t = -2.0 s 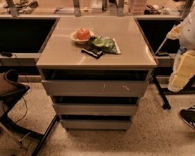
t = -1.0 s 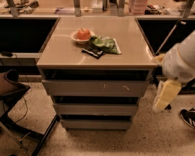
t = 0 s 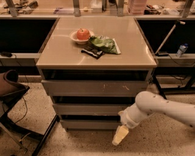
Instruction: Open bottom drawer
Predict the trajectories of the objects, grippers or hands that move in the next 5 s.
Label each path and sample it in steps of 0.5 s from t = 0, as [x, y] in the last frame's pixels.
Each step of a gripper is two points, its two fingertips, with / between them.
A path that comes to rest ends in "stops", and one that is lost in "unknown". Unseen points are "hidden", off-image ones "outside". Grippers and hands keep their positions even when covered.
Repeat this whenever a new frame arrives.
robot gripper: [115, 144]/[119, 113] [113, 145]/[118, 115] [111, 144]/[118, 115] [109, 143]/[117, 113] [108, 139]/[119, 110] [109, 140]/[122, 115] [111, 140]/[123, 120] [108, 136]/[121, 118] [107, 134]/[120, 117] [106, 131]/[120, 117] [105, 131]/[120, 116]

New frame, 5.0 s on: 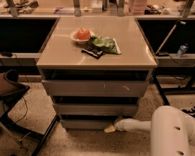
grey drawer: [96, 122] [96, 122] [96, 122] [96, 122] [96, 122] [96, 123] [96, 125] [96, 126] [96, 127] [96, 128] [96, 129]
robot gripper: [105, 131]/[120, 116] [105, 132]/[120, 117] [105, 132]/[120, 117] [108, 128]/[115, 120] [110, 126]/[114, 122] [110, 127]/[114, 122] [110, 131]/[115, 125] [110, 132]/[115, 126] [110, 136]/[115, 129] [110, 137]/[115, 131] [110, 139]/[115, 132]

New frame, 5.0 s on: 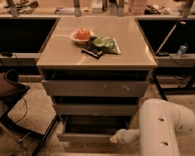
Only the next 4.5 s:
grey drawer: [96, 129] [96, 130] [95, 132] [95, 132] stops
robot gripper: [110, 139]/[115, 132] [111, 142]/[115, 135] [110, 145]/[114, 138] [110, 146]/[114, 140] [111, 148]/[115, 141] [111, 149]/[115, 142] [111, 151]/[115, 144] [111, 150]/[115, 143] [111, 149]/[116, 141] [111, 148]/[116, 140]

